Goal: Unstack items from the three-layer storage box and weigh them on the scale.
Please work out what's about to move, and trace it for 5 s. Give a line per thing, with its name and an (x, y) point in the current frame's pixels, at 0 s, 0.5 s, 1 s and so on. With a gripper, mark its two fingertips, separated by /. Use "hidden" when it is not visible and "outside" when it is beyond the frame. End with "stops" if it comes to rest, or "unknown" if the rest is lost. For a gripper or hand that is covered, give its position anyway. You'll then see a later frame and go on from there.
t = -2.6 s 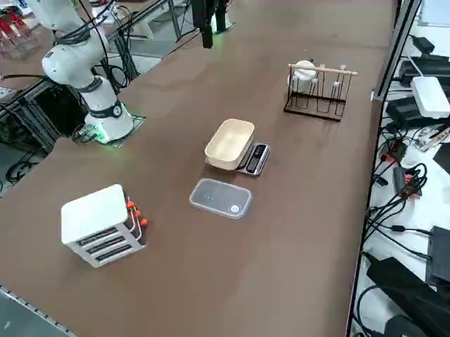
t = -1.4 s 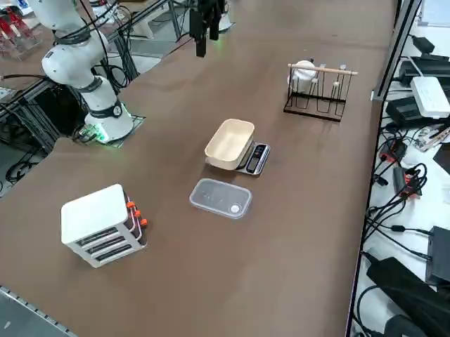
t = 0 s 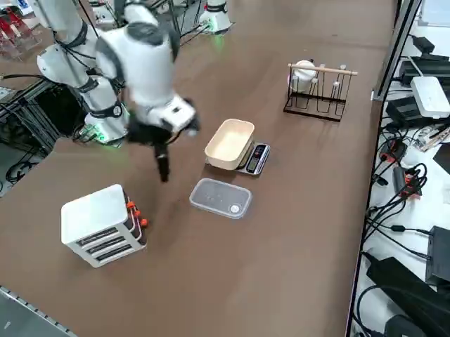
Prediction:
translucent top drawer with orange handle: (105, 213) (105, 213) (105, 213) (105, 213) (105, 213) (105, 213) (105, 213) (112, 210) (125, 205) (138, 199) (142, 198)
gripper: (166, 179)/(163, 158) (142, 195)/(139, 180) (141, 207)/(139, 194) (135, 212)/(134, 198) (134, 212)/(133, 199) (133, 211)/(132, 201) (133, 210)/(132, 205) (133, 209)/(132, 206) (138, 207)/(138, 204) (164, 195)/(163, 192) (176, 192)/(175, 189)

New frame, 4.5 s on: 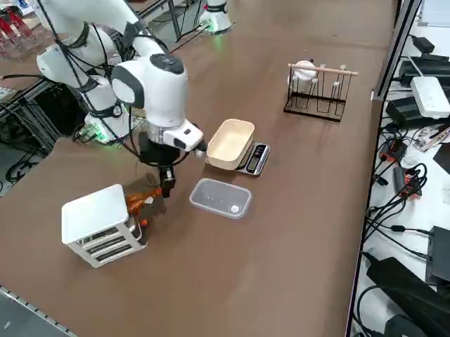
translucent top drawer with orange handle: (138, 199) (142, 198) (147, 196) stops
brown toy chicken leg: (139, 201) (144, 199) (149, 197) (149, 197) (149, 197) (149, 197) (149, 198) (148, 195) (146, 191) (165, 176) (191, 158)
gripper: (164, 195)/(163, 192) (176, 192)/(175, 189) (186, 190)/(184, 177) (184, 182)/(181, 160) (151, 190)/(149, 171) (155, 200)/(153, 183) (157, 204)/(155, 187) (157, 207)/(155, 194) (154, 200)/(153, 191) (165, 177)/(165, 168) (198, 147)/(200, 139)

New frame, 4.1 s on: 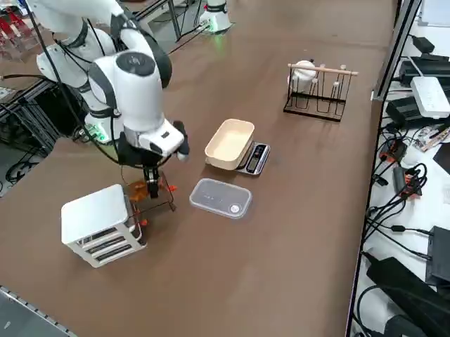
translucent top drawer with orange handle: (147, 196) (147, 196) (147, 196) (147, 196) (147, 196) (147, 196) (147, 196) (139, 200) (130, 204) (121, 207) (110, 212)
brown toy chicken leg: (146, 190) (171, 171) (197, 153) (223, 135) (226, 147) (227, 153) stops
gripper: (154, 196)/(153, 187) (172, 170)/(171, 162) (206, 142)/(208, 134) (227, 140)/(230, 133) (231, 144)/(236, 133) (226, 147)/(234, 129) (194, 162)/(194, 160) (176, 174)/(175, 174) (164, 185)/(164, 184) (144, 197)/(144, 197) (134, 202)/(134, 201)

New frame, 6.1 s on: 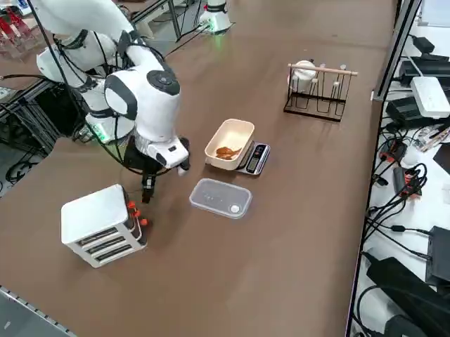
translucent middle drawer with orange handle: (113, 222) (113, 222) (113, 222) (113, 222) (113, 222) (114, 222) (115, 221) (116, 221) (125, 218) (136, 214) (148, 210)
gripper: (146, 200)/(147, 192) (170, 199)/(170, 180) (151, 216)/(151, 203) (140, 220)/(140, 208) (140, 221)/(139, 209) (139, 219)/(139, 211) (139, 217)/(139, 214) (140, 217)/(140, 214) (150, 213)/(150, 210) (164, 208)/(163, 206) (176, 206)/(175, 203)

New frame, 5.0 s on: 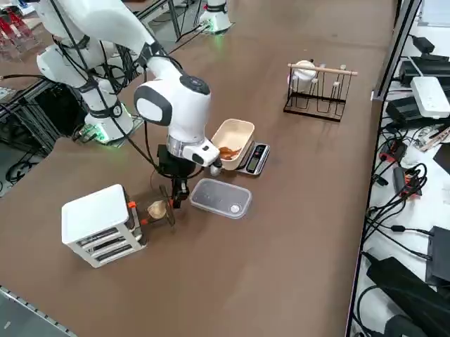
beige toy food piece: (157, 209) (160, 208) (161, 207) (161, 207) (161, 208) (161, 208) (160, 209) (159, 208) (158, 207) (157, 204) (158, 192)
gripper: (176, 206)/(175, 203) (180, 204)/(179, 199) (182, 204)/(179, 184) (156, 206)/(156, 188) (153, 217)/(154, 198) (159, 219)/(159, 200) (160, 219)/(160, 200) (164, 219)/(164, 200) (164, 219)/(165, 202) (160, 214)/(160, 202) (155, 206)/(156, 194)

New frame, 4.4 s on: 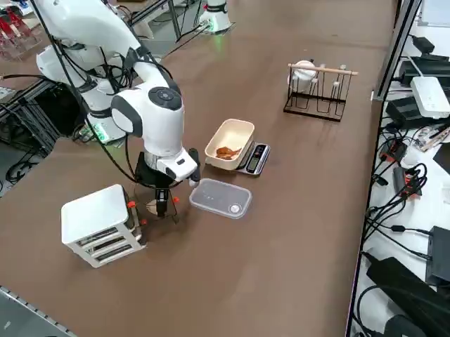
translucent middle drawer with orange handle: (152, 208) (152, 208) (152, 208) (152, 208) (152, 208) (152, 208) (151, 208) (150, 209) (148, 210) (140, 212) (126, 218)
beige toy food piece: (157, 206) (158, 195) (166, 179) (197, 146) (210, 142) (217, 147) (221, 150) (222, 152) stops
gripper: (161, 215)/(161, 203) (155, 208)/(156, 197) (169, 188)/(169, 176) (198, 154)/(200, 142) (224, 146)/(226, 135) (226, 152)/(231, 130) (208, 159)/(209, 145) (183, 174)/(183, 173) (180, 189)/(180, 188) (165, 200)/(165, 200) (150, 207)/(150, 206)

